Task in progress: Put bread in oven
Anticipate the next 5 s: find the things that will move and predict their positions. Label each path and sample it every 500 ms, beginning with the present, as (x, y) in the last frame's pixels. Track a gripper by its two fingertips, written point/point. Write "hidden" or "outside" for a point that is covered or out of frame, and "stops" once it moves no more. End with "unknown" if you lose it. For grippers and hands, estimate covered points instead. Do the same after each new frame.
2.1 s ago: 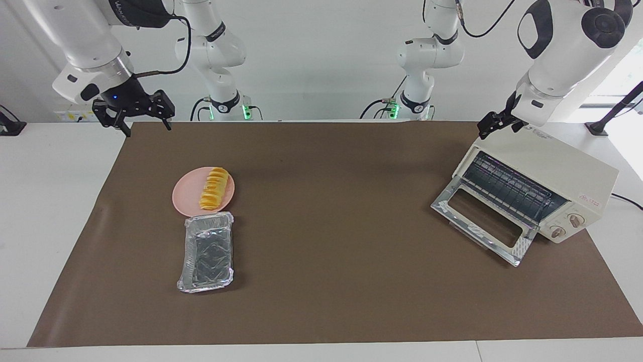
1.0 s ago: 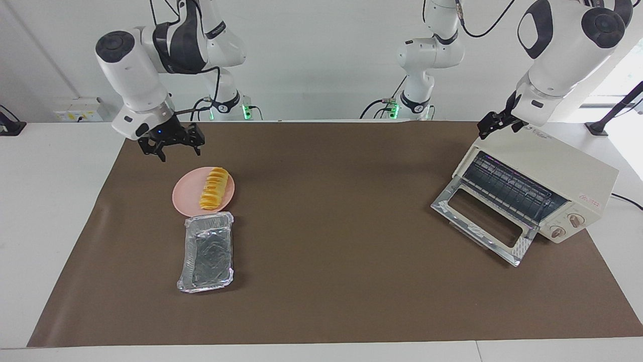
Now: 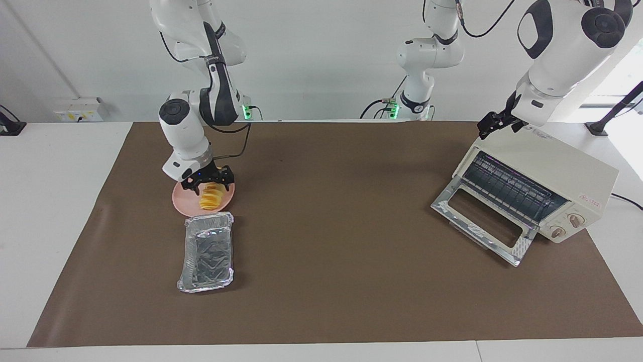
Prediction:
yellow ridged bread loaf: (214, 188) (214, 188) (215, 189) (213, 184) (194, 193) (194, 222) (202, 240) (208, 248) (214, 257) stops
robot's right gripper: (199, 194)/(227, 190) (201, 196)/(228, 192) (208, 198)/(221, 196) (210, 194)/(213, 194) (188, 197)/(192, 196) (187, 231)/(191, 230) (200, 264)/(204, 263) (203, 265)/(209, 263) (183, 260)/(213, 250) (161, 267)/(195, 257) (176, 269)/(194, 263)

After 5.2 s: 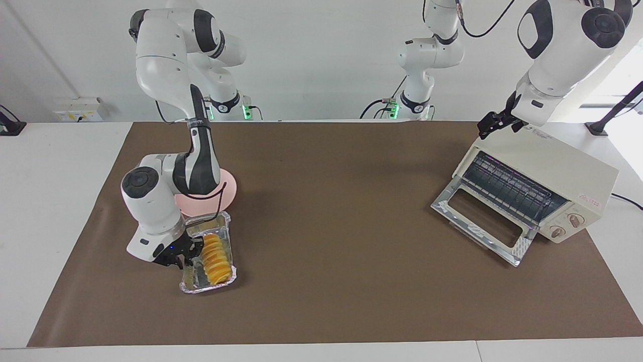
yellow ridged bread loaf: (215, 258) (212, 254) (263, 231) (317, 215) (351, 215) stops
aluminium foil tray: (208, 252) (207, 248) (261, 224) (317, 208) (351, 208) (349, 210) stops
robot's left gripper: (484, 136)/(514, 129) (484, 136)/(514, 129) (484, 136)/(514, 129) (484, 136)/(514, 129) (484, 136)/(514, 129) (484, 136)/(514, 129) (484, 136)/(514, 129) (464, 134)/(495, 130) (413, 157)/(444, 154) (354, 198)/(383, 194) (322, 216)/(350, 212)
robot's right gripper: (180, 267)/(191, 264) (184, 262)/(185, 262) (213, 236)/(213, 236) (304, 217)/(304, 217) (328, 218)/(329, 218) (326, 220)/(329, 220) (304, 212)/(329, 211) (221, 206)/(255, 203) (145, 181)/(181, 173) (129, 148)/(166, 141) (125, 143)/(161, 137)

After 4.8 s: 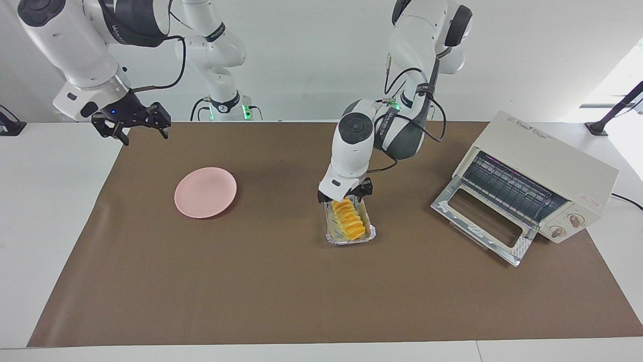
yellow ridged bread loaf: (348, 218) (348, 218) (353, 217) (395, 215) (471, 210) (508, 201) (515, 193) (519, 189) stops
aluminium foil tray: (347, 211) (347, 211) (352, 211) (391, 210) (464, 206) (502, 198) (510, 189) (515, 186) stops
robot's left gripper: (329, 207)/(357, 202) (321, 219)/(348, 214) (316, 214)/(326, 212) (363, 215)/(364, 215) (452, 216)/(452, 215) (477, 212)/(477, 212) (496, 203)/(496, 202) (497, 203)/(501, 195) (509, 211)/(527, 190) (515, 160)/(545, 152) (503, 139)/(533, 134)

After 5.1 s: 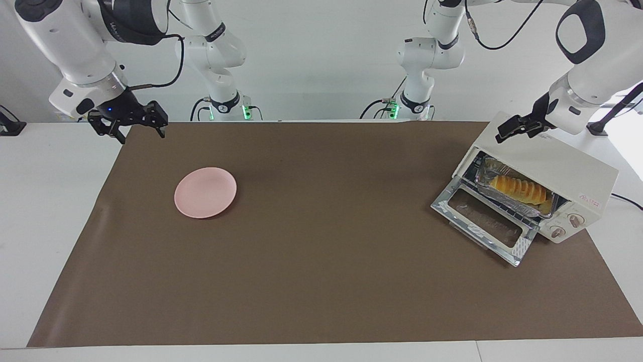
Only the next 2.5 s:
robot's left gripper: (499, 140)/(529, 134) (491, 130)/(522, 128) (497, 127)/(528, 125) (495, 129)/(526, 128) (493, 132)/(525, 131) (484, 134)/(518, 134)

